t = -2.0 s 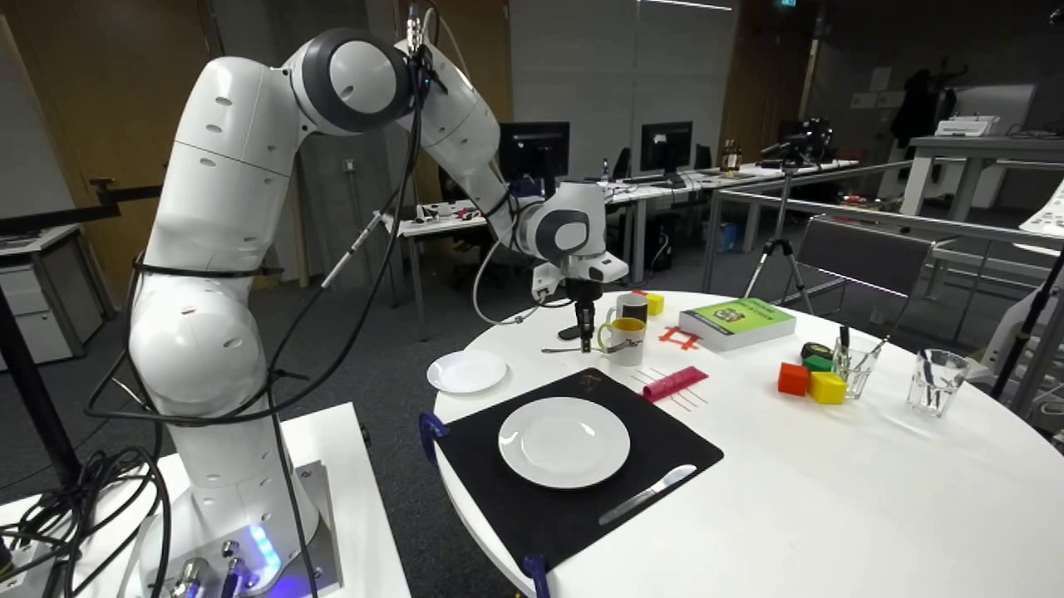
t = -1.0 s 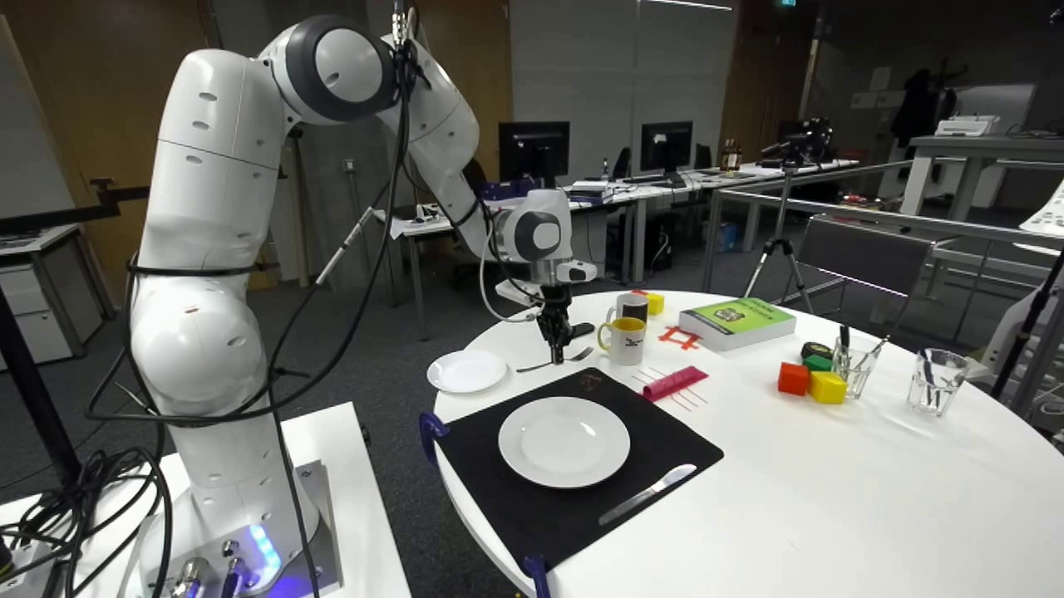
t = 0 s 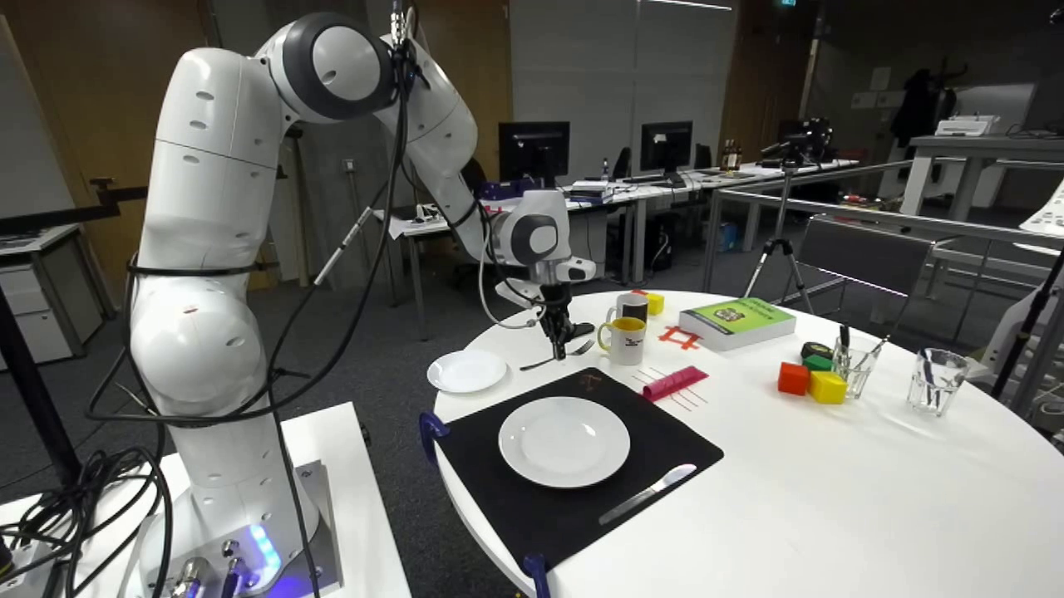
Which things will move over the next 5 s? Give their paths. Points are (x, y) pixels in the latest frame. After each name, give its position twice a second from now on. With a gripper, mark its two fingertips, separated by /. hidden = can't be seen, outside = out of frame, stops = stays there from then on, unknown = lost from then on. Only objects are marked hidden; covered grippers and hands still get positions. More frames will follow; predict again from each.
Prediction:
metal fork: (557, 357) (548, 359) (540, 365) (540, 379) (535, 387) (535, 391) (531, 394) stops
gripper: (562, 358)/(561, 357) (552, 359)/(551, 359) (545, 367)/(544, 366) (545, 379)/(544, 378) (539, 386)/(538, 385) (542, 390)/(541, 390) (537, 393)/(535, 392) stops

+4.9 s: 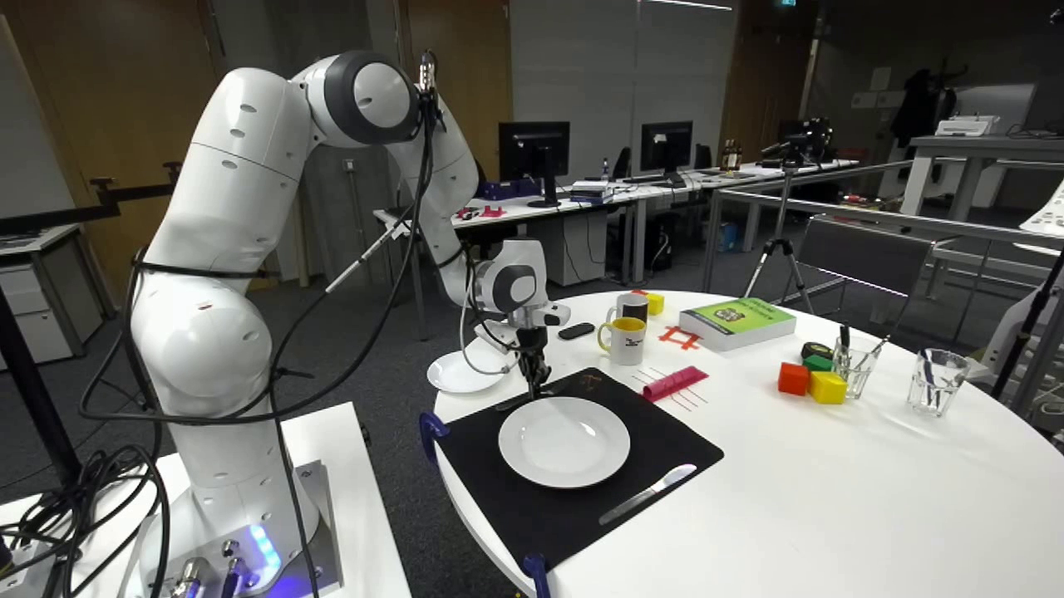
gripper: (537, 397)/(536, 396) (544, 402)/(531, 392) (545, 398)/(524, 384) (547, 381)/(525, 368) (534, 379)/(510, 369) (532, 391)/(505, 382) (533, 394)/(506, 384) (531, 395)/(504, 384) (525, 417)/(497, 400) (531, 423)/(500, 403) (523, 443)/(491, 418)

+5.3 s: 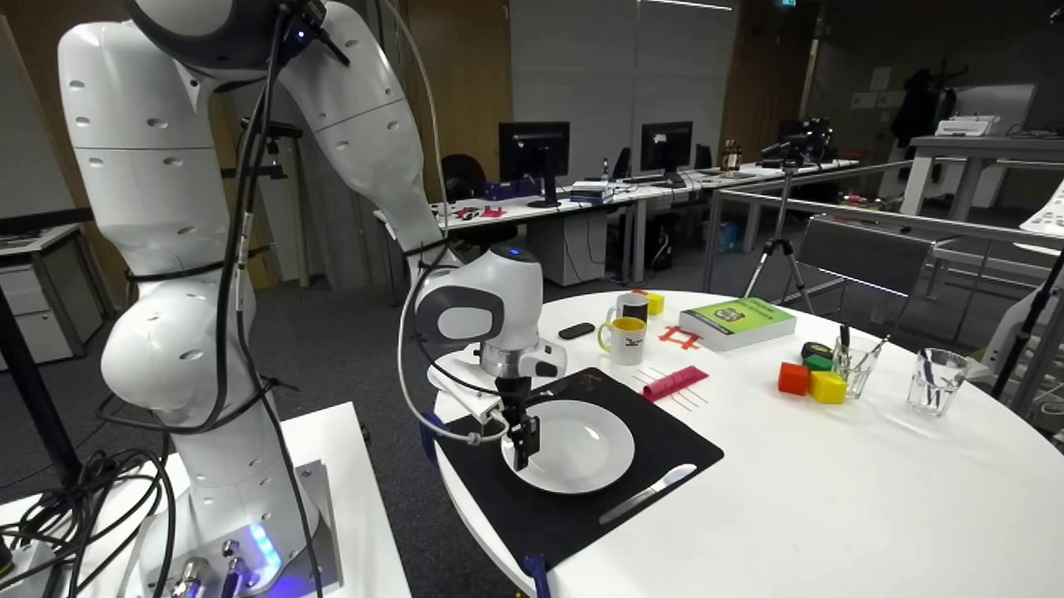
gripper: (521, 467)/(490, 438) (505, 488)/(475, 456) (513, 485)/(481, 455) (528, 482)/(494, 454) (528, 491)/(493, 462) (527, 494)/(491, 465) (533, 501)/(494, 475) (545, 504)/(502, 482) stops

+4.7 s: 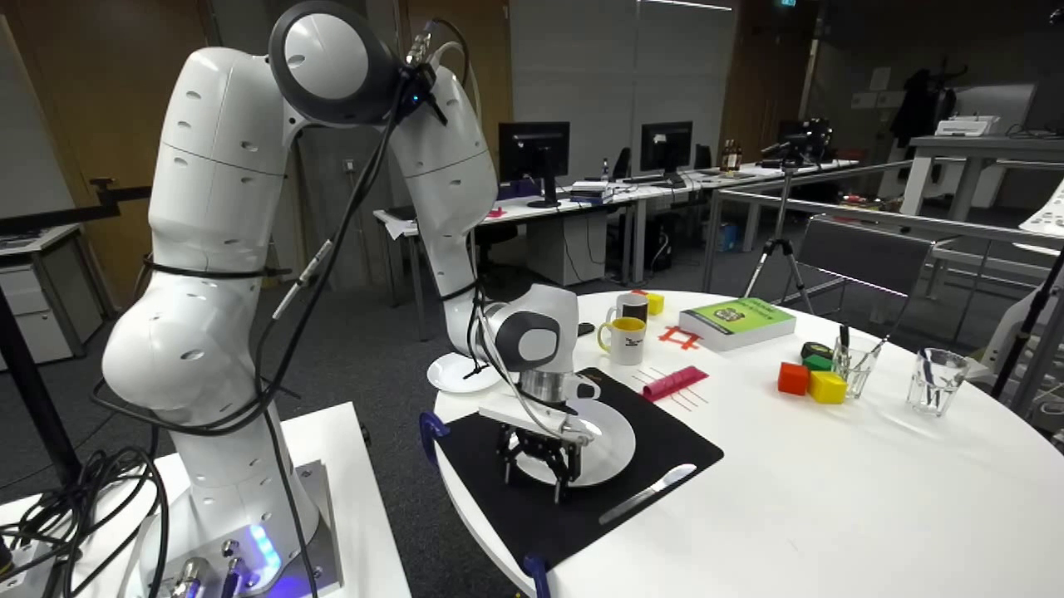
gripper: (559, 499)/(514, 482) (534, 500)/(494, 476) (515, 481)/(483, 454) (503, 474)/(480, 448) (500, 474)/(482, 449) (510, 476)/(493, 450) (524, 475)/(506, 450) (526, 473)/(506, 448) (516, 468)/(489, 443) (497, 467)/(466, 440) (517, 477)/(483, 449)

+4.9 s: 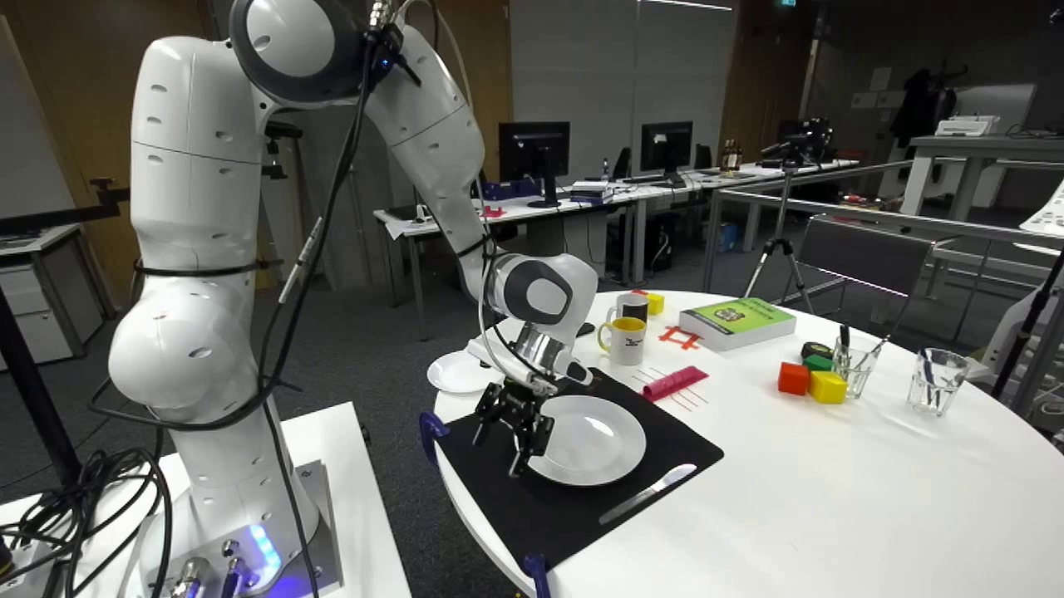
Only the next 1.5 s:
gripper: (514, 475)/(480, 447) (536, 486)/(502, 455) (554, 464)/(520, 436) (574, 420)/(537, 400)

